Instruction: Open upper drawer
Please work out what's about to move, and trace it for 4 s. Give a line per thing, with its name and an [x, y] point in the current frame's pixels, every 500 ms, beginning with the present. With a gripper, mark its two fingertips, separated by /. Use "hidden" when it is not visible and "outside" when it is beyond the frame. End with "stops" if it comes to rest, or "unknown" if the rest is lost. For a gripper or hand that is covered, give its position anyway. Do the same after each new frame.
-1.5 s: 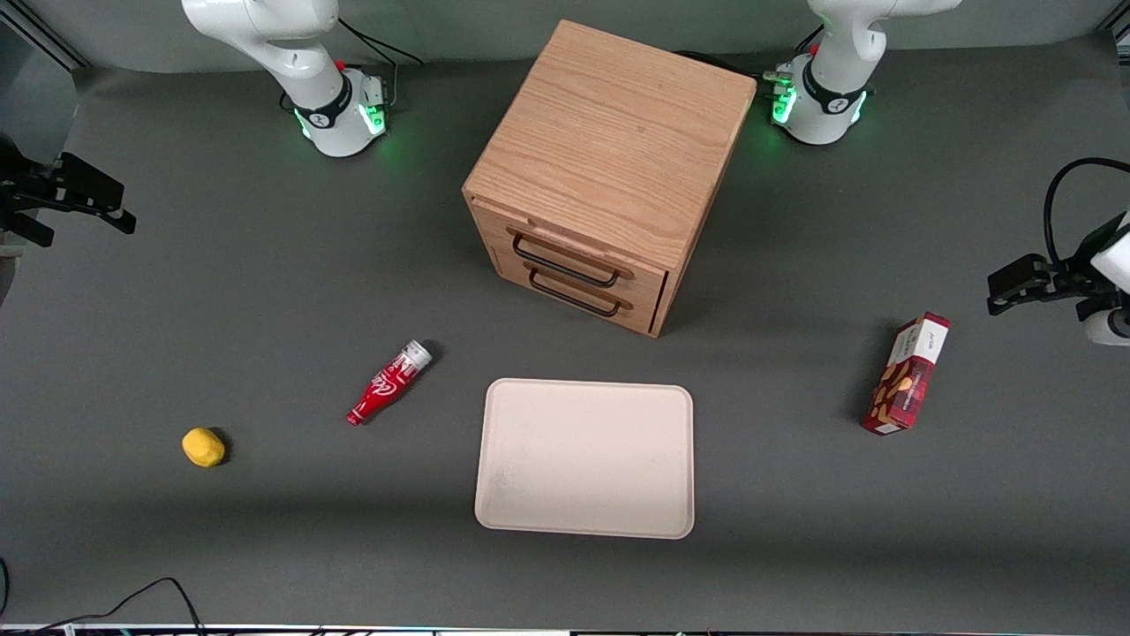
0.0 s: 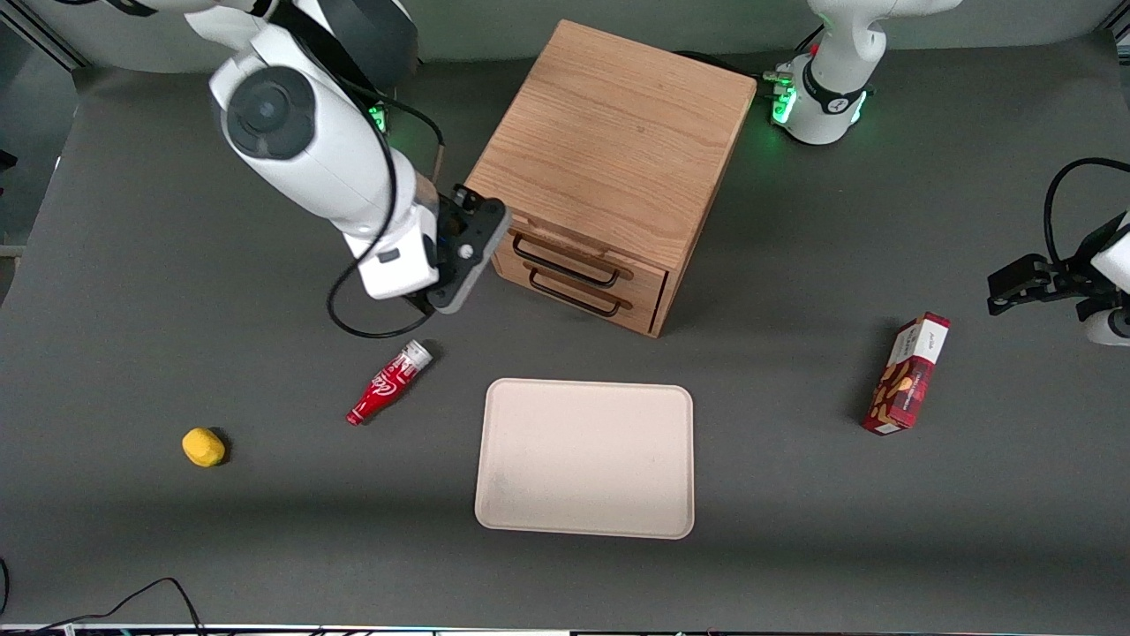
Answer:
wooden upper drawer with black handle: [595, 191] [595, 191] [595, 191] [591, 200] [573, 243] [556, 281] [548, 297] [542, 309] [542, 309]
left gripper: [501, 216]/[464, 191] [547, 240]/[511, 220] [576, 258]/[541, 240] [580, 275]/[546, 259] [551, 317]/[518, 303] [523, 345]/[491, 329] [511, 345]/[479, 327] [460, 337]/[421, 321] [247, 296]/[171, 300]

